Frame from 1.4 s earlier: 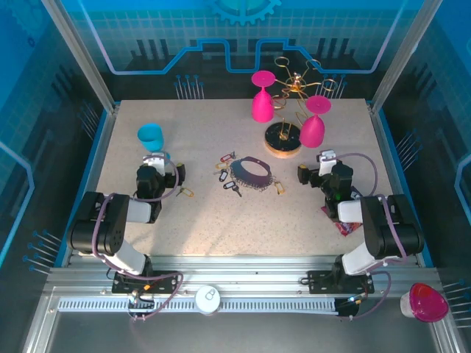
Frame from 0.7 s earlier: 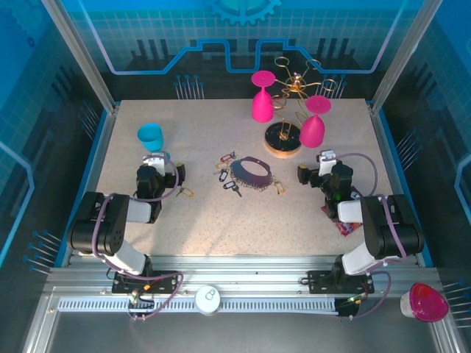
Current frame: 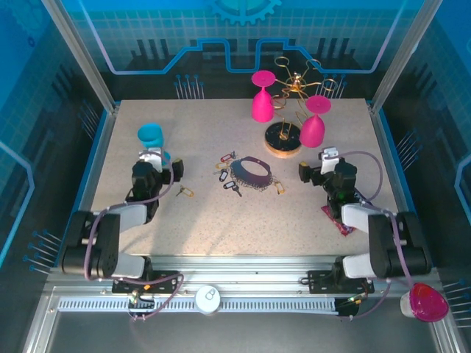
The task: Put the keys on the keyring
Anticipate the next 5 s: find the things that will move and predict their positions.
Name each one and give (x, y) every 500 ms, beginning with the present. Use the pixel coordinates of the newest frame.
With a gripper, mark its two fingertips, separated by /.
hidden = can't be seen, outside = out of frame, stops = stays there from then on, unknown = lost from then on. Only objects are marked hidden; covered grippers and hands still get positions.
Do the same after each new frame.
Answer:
metal keyring plate with tagged keys: (251, 174) (251, 174) (251, 174) (251, 174) (251, 174) (251, 174) (252, 174) (252, 175) (252, 181) (252, 188) (246, 190)
robot's left gripper: (152, 160)/(177, 160) (148, 148)/(172, 143) (204, 168)/(225, 167) (239, 184)/(252, 181) (243, 188)/(252, 185) (247, 189)/(253, 187) (248, 189)/(252, 188) (247, 187)/(250, 186) (249, 186)/(250, 185) (246, 199)/(246, 199) (246, 189)/(246, 190)
robot's right gripper: (304, 163)/(328, 158) (293, 165)/(308, 165) (281, 180)/(292, 181) (289, 181)/(299, 183) (291, 186)/(300, 188) (289, 188)/(298, 189) (289, 188)/(298, 189) (288, 188)/(297, 189) (289, 187)/(297, 189) (289, 187)/(297, 189) (287, 182)/(295, 182)

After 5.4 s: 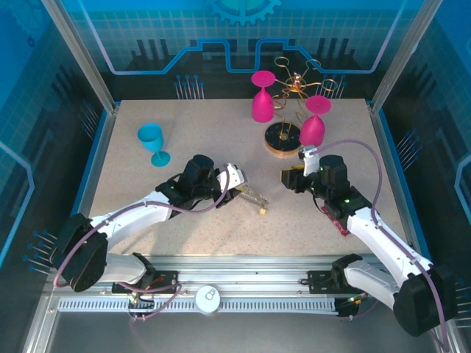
metal keyring plate with tagged keys: (244, 193) (245, 202) (245, 207) (245, 206) (244, 205) (238, 204) stops
robot's left gripper: (242, 187)/(242, 187) (241, 202)/(241, 203) (235, 205)/(235, 205) (236, 202)/(236, 203) (236, 203)/(236, 203) (232, 193)/(236, 203) (226, 195)/(230, 202) (227, 195)/(231, 203) (231, 201)/(235, 210) (235, 205)/(237, 216) (240, 212)/(242, 225)
robot's right gripper: (283, 171)/(292, 168) (265, 186)/(268, 179) (249, 208)/(250, 202) (243, 205)/(243, 200) (241, 204)/(241, 202) (240, 198)/(240, 197) stops

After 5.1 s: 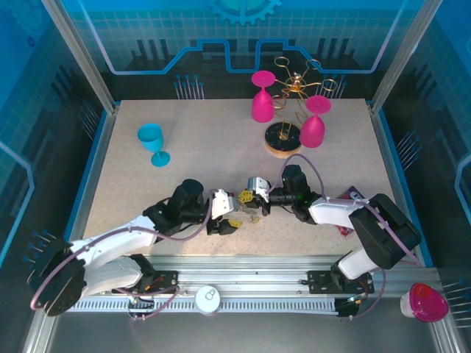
robot's left gripper: (239, 210)/(241, 224) (226, 202)/(231, 212) (229, 202)/(234, 210) (232, 199)/(235, 204) (234, 201)/(235, 201) (234, 202)/(234, 202) (235, 203)/(235, 203) (235, 201)/(235, 204) (229, 199)/(231, 205) (230, 202)/(231, 207) (231, 203)/(232, 204)

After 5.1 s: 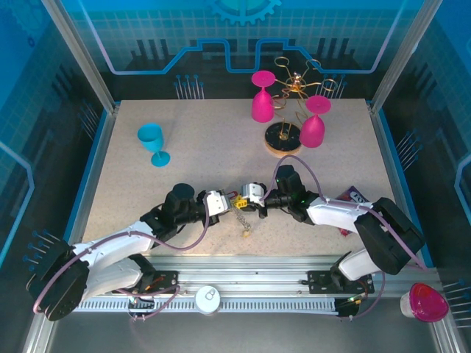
metal keyring plate with tagged keys: (235, 209) (232, 207) (232, 207) (232, 207) (232, 208) (229, 190) (229, 179) (235, 181) (233, 200) (236, 205) (238, 208)
robot's left gripper: (231, 204)/(231, 204) (228, 201)/(229, 202) (228, 200)/(228, 200) (228, 202)/(228, 203) (231, 204)/(231, 205) (228, 184)/(228, 184) (224, 173)/(224, 173) (226, 177)/(226, 177) (226, 194)/(226, 194) (232, 201)/(232, 201) (233, 203)/(233, 203)
robot's right gripper: (235, 204)/(235, 203) (240, 202)/(241, 196) (246, 203)/(246, 198) (253, 196)/(255, 191) (254, 200)/(257, 198) (256, 187)/(259, 185) (255, 196)/(257, 193) (266, 183)/(266, 183) (263, 180)/(264, 179) (245, 202)/(245, 198) (241, 206)/(241, 202)

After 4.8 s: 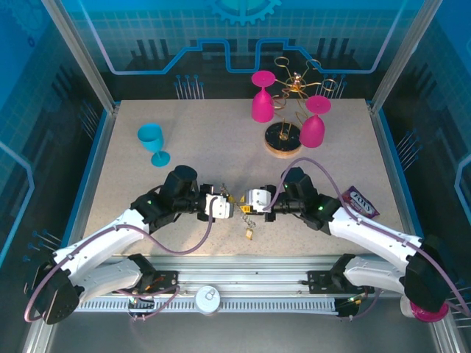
metal keyring plate with tagged keys: (238, 207) (238, 208) (238, 209) (237, 209) (242, 208) (244, 199) (242, 201) (239, 210) (235, 227) (233, 230) (232, 231)
robot's left gripper: (233, 202)/(233, 203) (233, 204)/(233, 204) (234, 204)/(233, 204) (232, 206)/(232, 206) (234, 202)/(234, 206) (212, 167)/(225, 182) (199, 160)/(209, 158) (217, 200)/(223, 196) (216, 207)/(219, 204) (217, 217)/(219, 212) (218, 219)/(220, 214)
robot's right gripper: (241, 207)/(242, 202) (240, 206)/(240, 202) (240, 205)/(240, 201) (237, 207)/(237, 204) (237, 205)/(237, 204) (247, 188)/(247, 188) (254, 167)/(254, 167) (239, 196)/(239, 196) (230, 211)/(230, 210) (227, 215)/(227, 214) (225, 217)/(225, 217)

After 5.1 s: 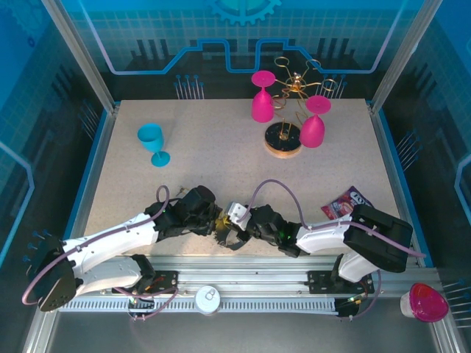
metal keyring plate with tagged keys: (232, 232) (232, 232) (231, 231) (232, 226) (237, 216) (238, 211) (235, 213) (236, 214) (236, 216) (240, 213) (240, 213)
robot's left gripper: (218, 219)/(220, 214) (219, 220)/(220, 216) (220, 219)/(220, 219) (220, 208)/(220, 208) (232, 193)/(232, 193) (235, 195)/(235, 195) (234, 198)/(234, 198) (236, 200)/(236, 200) (236, 203)/(236, 203) (234, 198)/(235, 199) (222, 192)/(234, 194)
robot's right gripper: (225, 217)/(225, 217) (224, 220)/(225, 219) (225, 221)/(225, 221) (237, 217)/(243, 203) (252, 200)/(257, 189) (247, 204)/(249, 198) (243, 205)/(243, 204) (241, 202)/(241, 197) (239, 207)/(240, 201) (242, 203)/(243, 198) (259, 195)/(262, 193)

